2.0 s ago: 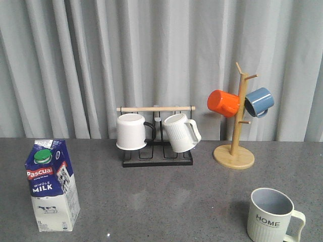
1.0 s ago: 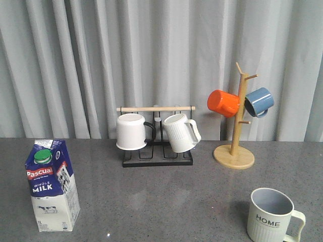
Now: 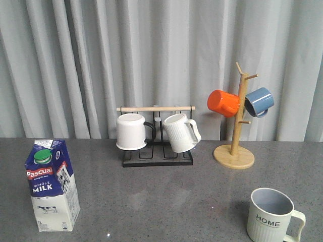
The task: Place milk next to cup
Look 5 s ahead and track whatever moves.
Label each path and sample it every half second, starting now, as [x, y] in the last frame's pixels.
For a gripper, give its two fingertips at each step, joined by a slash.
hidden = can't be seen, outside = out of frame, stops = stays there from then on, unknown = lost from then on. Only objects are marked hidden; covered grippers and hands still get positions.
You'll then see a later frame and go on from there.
white HOME mug: [274, 216] [274, 216] [274, 216] [274, 216] [274, 216] [275, 217] [277, 218] [278, 217] [231, 203] [199, 209] [190, 216]
robot's right gripper: outside outside outside outside outside outside [295, 238]/[317, 238] [301, 234]/[303, 234] [259, 200]/[260, 199] [215, 220]/[216, 220] [208, 219]/[210, 218]

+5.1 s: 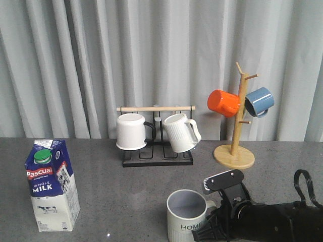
robot's left gripper: outside outside outside outside outside outside/[5, 119] [9, 140]/[41, 140] [18, 145]/[48, 145] [31, 163]/[58, 164] [40, 174]/[65, 175] [44, 174]/[61, 174]
robot's right gripper: [208, 222]/[211, 220] [205, 225]/[219, 220] [221, 237]/[235, 229] outside outside outside outside stops

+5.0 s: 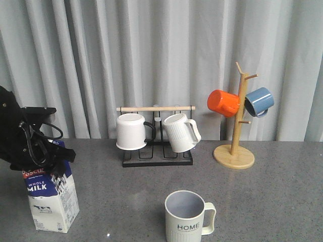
blue and white milk carton: [51, 187] [68, 157] [109, 141] [125, 158] [126, 173] [131, 182] [136, 190] [137, 192] stops
robot's left gripper: [44, 174]/[61, 174] [52, 156]/[69, 155] [100, 111]/[114, 108] [116, 145]/[131, 145] [124, 170]/[138, 171] [129, 176]/[143, 177] [126, 175]/[146, 178] [122, 161]/[145, 164] [103, 119]/[128, 120] outside outside

